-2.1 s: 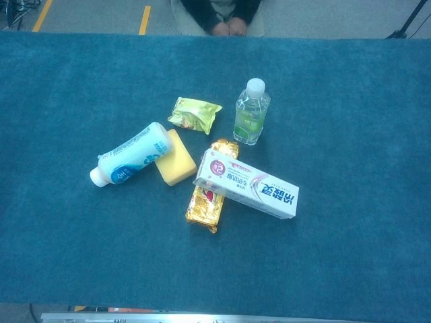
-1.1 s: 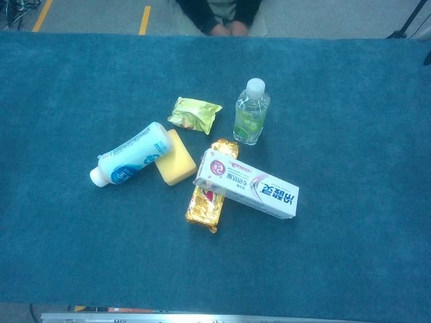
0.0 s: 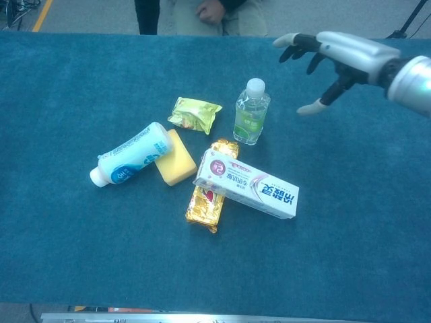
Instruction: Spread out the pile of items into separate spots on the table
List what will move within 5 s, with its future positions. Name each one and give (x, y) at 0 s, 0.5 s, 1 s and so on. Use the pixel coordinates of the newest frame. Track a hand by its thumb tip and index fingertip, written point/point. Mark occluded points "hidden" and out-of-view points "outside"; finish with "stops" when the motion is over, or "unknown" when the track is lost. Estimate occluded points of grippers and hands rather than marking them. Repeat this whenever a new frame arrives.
clear water bottle with green label: (251, 114) (251, 114) (252, 115) (254, 115) (262, 109) (294, 90) (308, 81) (304, 80) stops
right robot hand: (298, 112)/(274, 44) (269, 122)/(245, 61) (258, 128)/(238, 76) (249, 122)/(242, 96) (255, 114)/(254, 90) (286, 97)/(285, 72) (300, 90)/(298, 67) (299, 90)/(294, 71) (284, 84)/(267, 47) (265, 96)/(241, 52) (259, 133)/(226, 89)

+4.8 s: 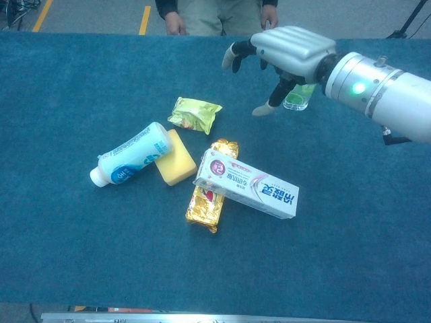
toothpaste box: (246, 184) (246, 184) (246, 184) (246, 184) (246, 184) (245, 183) (248, 177) (252, 179) (279, 192) (311, 200) (304, 196)
right robot hand: (253, 113)/(224, 67) (266, 159)/(227, 115) (273, 186)/(230, 135) (256, 201)/(209, 141) (251, 203)/(205, 143) (236, 200)/(200, 149) (230, 192)/(201, 146) (234, 193)/(199, 148) (261, 207)/(222, 166) (292, 215)/(251, 178) (292, 210)/(247, 170)

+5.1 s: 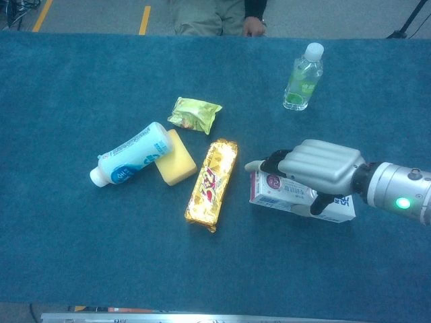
white bottle with blue label: (133, 155) (133, 155) (133, 155) (133, 155) (133, 155) (133, 155) (133, 155) (133, 155) (128, 148) (130, 134) (138, 122)
left robot hand: outside outside outside (14, 136)/(34, 93) (54, 153)/(76, 109) (93, 169)/(114, 121) (117, 172)/(134, 123) (131, 175)/(145, 127) (130, 166)/(138, 125) (132, 151)/(141, 112) (139, 139)/(151, 101)
right robot hand: (292, 209)/(246, 168) (312, 221)/(256, 173) (299, 166)/(255, 101) (302, 131)/(267, 52) (309, 124)/(277, 44) (323, 121)/(292, 41) (333, 119)/(305, 38) (339, 118)/(312, 37) (341, 118)/(315, 36) (341, 119)/(316, 38) (346, 120)/(322, 39)

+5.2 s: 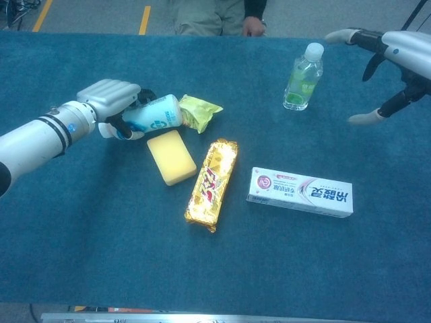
yellow sponge: (172, 157) (172, 157) (172, 159) (172, 159) (172, 159) (172, 159) (172, 159) (171, 160) (163, 159) (155, 152) (171, 159)
left robot hand: (143, 135)/(156, 98) (136, 133)/(154, 92) (129, 139)/(152, 94) (124, 160)/(159, 121) (136, 171)/(173, 135) (147, 176)/(184, 143) (155, 177)/(190, 146) (156, 177)/(189, 150) (151, 176)/(177, 156) (143, 170)/(170, 147) (158, 176)/(187, 151)
right robot hand: (349, 120)/(326, 38) (348, 120)/(324, 38) (348, 120)/(324, 38) (345, 125)/(321, 44) (349, 126)/(324, 45) (355, 125)/(331, 43) (360, 124)/(337, 42) (361, 122)/(339, 41) (357, 122)/(335, 39) (352, 121)/(329, 38) (349, 114)/(327, 31)

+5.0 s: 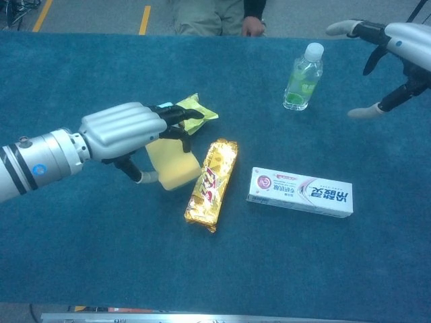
yellow sponge: (171, 159) (198, 177) (199, 177) (199, 177) (199, 177) (199, 177) (199, 177) (199, 177) (200, 168) (235, 140) (293, 155)
left robot hand: (158, 176)/(187, 151) (185, 194)/(213, 170) (179, 193)/(222, 143) (138, 165)/(176, 112) (74, 127)/(99, 65) (24, 119)/(42, 52) (7, 122)/(23, 54) (1, 123)/(15, 53) (0, 121)/(11, 51) (0, 122)/(11, 52) (9, 124)/(22, 56)
right robot hand: (349, 114)/(327, 31) (353, 112)/(332, 30) (353, 112)/(332, 28) (348, 116)/(322, 31) (315, 139)/(268, 62) (258, 166)/(190, 108) (231, 188)/(163, 148) (225, 199)/(157, 168) (215, 198)/(177, 173) (239, 171)/(211, 145) (288, 170)/(256, 138)

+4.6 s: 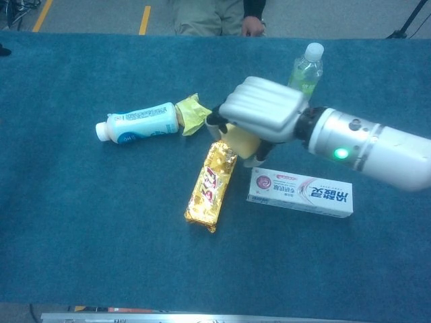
yellow sponge: (243, 134) (306, 160) (317, 165) stops
gold biscuit pack: (211, 184) (211, 184) (211, 184) (211, 184) (211, 184) (211, 184) (203, 185) (168, 195) (159, 203) (158, 208) (158, 208)
left robot hand: (0, 122)/(11, 52) (11, 124)/(24, 56) (13, 127)/(27, 59) (5, 125)/(19, 58) (1, 124)/(9, 56) (0, 124)/(5, 55) outside outside outside outside (4, 125)/(16, 55)
right robot hand: (245, 164)/(218, 138) (299, 171)/(265, 139) (291, 174)/(253, 139) (251, 191)/(200, 157) (230, 204)/(174, 175) (223, 206)/(183, 185) (210, 206)/(183, 187) (175, 218)/(149, 197) (181, 199)/(144, 165) (201, 172)/(153, 125) (222, 151)/(176, 103)

